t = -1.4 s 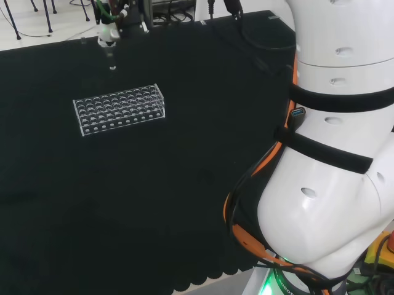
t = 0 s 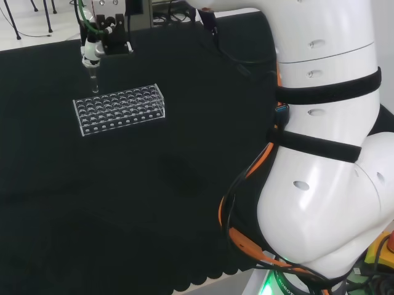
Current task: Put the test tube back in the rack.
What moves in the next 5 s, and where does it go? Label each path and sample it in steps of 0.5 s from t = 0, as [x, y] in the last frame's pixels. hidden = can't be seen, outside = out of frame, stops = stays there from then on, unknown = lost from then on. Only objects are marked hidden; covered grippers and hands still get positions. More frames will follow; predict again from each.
clear test tube: [92, 69] [93, 75] [95, 79] [94, 82] [94, 84] [94, 86] [96, 91] [98, 99] [98, 103] stops
robot's hand: [93, 59] [93, 64] [96, 70] [95, 73] [94, 75] [95, 77] [96, 80] [98, 85] [96, 92] [96, 91] [89, 73]

